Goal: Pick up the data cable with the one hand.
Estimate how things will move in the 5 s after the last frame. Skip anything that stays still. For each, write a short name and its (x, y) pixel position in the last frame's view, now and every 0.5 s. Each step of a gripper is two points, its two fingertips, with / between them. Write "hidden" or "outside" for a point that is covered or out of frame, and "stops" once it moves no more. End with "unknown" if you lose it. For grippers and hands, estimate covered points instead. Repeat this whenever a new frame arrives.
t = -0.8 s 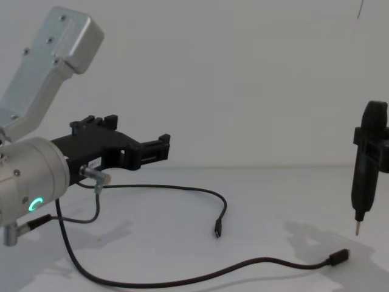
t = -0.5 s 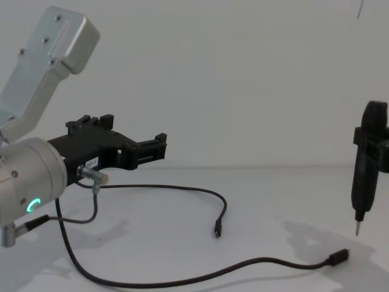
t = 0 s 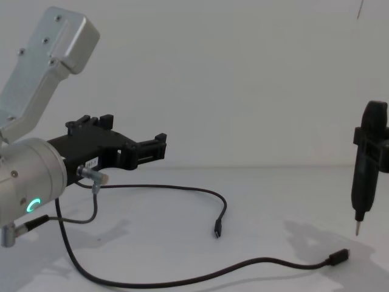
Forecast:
black data cable: (180, 243) (180, 243) (180, 243) (180, 243) (180, 243) (180, 243) (179, 243) (176, 241) (173, 239) (172, 235) (172, 225)
black test pen: (367, 163) (367, 163) (367, 163) (367, 163) (367, 163) (367, 163) (367, 163) (367, 163) (367, 163) (366, 155) (359, 133)
left gripper: (161, 142)/(108, 122) (168, 146)/(116, 125) (176, 150)/(124, 128) (199, 179)/(150, 153) (230, 208)/(181, 178) (256, 237)/(208, 203) (265, 258)/(220, 226) (260, 257)/(232, 237) (255, 256)/(243, 247) (253, 250)/(249, 246) (256, 225)/(252, 221)
right gripper: (360, 137)/(370, 134) (360, 137)/(370, 134) (360, 137)/(370, 134) (360, 137)/(370, 134) (360, 137)/(370, 134) (360, 137)/(370, 134) (360, 137)/(370, 134) (360, 137)/(370, 134) (360, 137)/(370, 134) (359, 130)/(368, 127) (354, 108)/(364, 105)

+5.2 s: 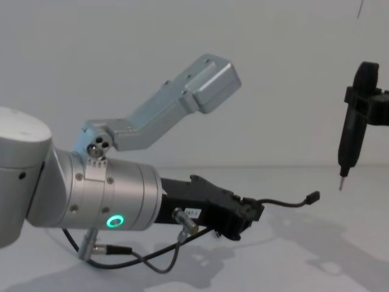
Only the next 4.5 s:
black data cable: (173, 219) (172, 213) (172, 211) stops
black test pen: (356, 122) (345, 108) (339, 106) (334, 106) (329, 106) (333, 107) (337, 108) (336, 110) stops
left gripper: (258, 210)/(254, 206) (260, 198)/(256, 194) (260, 195)/(256, 190) stops
right gripper: (351, 96)/(361, 94) (341, 83)/(352, 81) (335, 81)/(346, 79) (330, 81)/(340, 79) (325, 82)/(336, 80) (328, 82)/(339, 80) (332, 84)/(342, 82) (331, 85)/(341, 83) stops

